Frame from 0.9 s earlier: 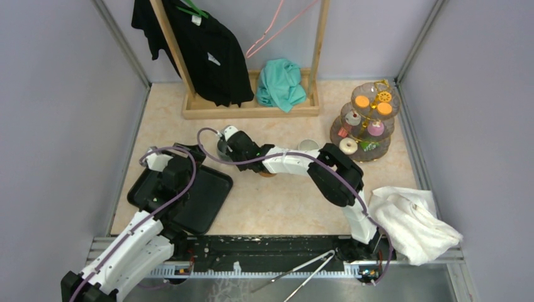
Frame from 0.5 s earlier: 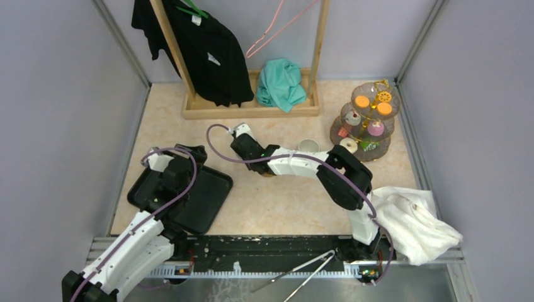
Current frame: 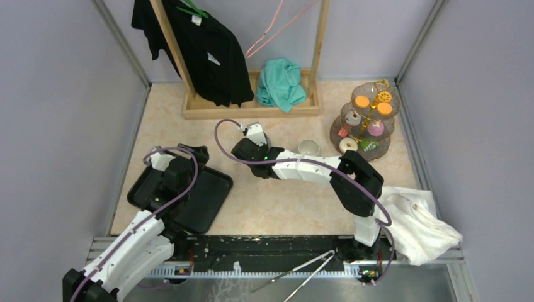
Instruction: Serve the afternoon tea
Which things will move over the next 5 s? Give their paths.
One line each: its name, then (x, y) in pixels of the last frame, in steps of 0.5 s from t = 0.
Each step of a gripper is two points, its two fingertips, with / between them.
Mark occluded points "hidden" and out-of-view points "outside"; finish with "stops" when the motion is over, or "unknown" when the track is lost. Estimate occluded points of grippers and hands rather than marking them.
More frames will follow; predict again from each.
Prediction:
grey mug: (259, 146) (265, 153) (267, 156) stops
right gripper: (255, 153)/(262, 150) (260, 158)/(267, 156) (263, 161)/(270, 160) (264, 162)/(270, 160) (264, 162)/(270, 160) (264, 162)/(270, 161) (264, 163)/(270, 161) (263, 165)/(270, 163) (261, 165)/(273, 164) (260, 160)/(277, 159) (270, 151)/(288, 154)

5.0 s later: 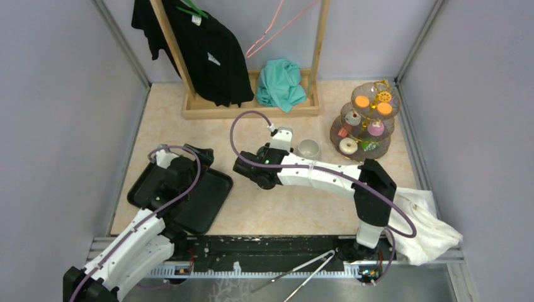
left gripper: (212, 150)/(212, 160) (213, 151)/(213, 161) (213, 151)/(214, 161) (214, 150)/(214, 160) (214, 150)/(214, 160) (214, 150)/(215, 161) (215, 151)/(215, 161) (215, 151)/(216, 161) (216, 150)/(217, 160) (217, 147)/(218, 157) (214, 139)/(220, 151)
right gripper: (271, 150)/(289, 154) (286, 149)/(303, 154) (291, 147)/(308, 152) (294, 146)/(311, 151) (295, 149)/(311, 153) (297, 151)/(313, 153) (299, 152)/(316, 153) (299, 151)/(316, 151) (301, 151)/(317, 151) (302, 144)/(320, 144) (304, 137)/(326, 137)

